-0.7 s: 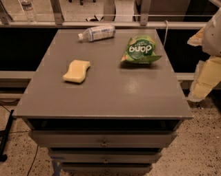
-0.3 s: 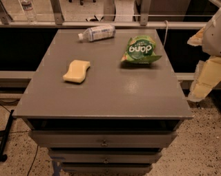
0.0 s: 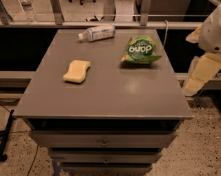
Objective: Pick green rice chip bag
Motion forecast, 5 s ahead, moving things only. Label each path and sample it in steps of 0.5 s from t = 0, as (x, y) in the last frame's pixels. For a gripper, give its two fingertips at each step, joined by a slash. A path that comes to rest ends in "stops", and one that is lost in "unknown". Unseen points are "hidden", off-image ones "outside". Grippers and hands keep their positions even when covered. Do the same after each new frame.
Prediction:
robot gripper with yellow fingers: (187, 94)/(186, 84) (165, 76)/(167, 69) (153, 66)/(155, 61) (144, 61)/(147, 56) (136, 56)/(139, 52) (132, 53)/(135, 49) (130, 55)/(133, 51) (128, 58)/(131, 54) (127, 59)/(131, 55) (133, 57)/(134, 55) (134, 56)/(136, 54)

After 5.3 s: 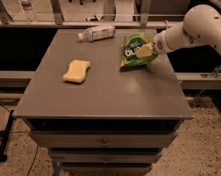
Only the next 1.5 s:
green rice chip bag: (138, 50) (140, 43) (141, 35) (142, 30)
robot gripper with yellow fingers: (135, 54)/(136, 53) (137, 46)/(138, 44) (138, 37)/(140, 36) (139, 32)/(140, 31)

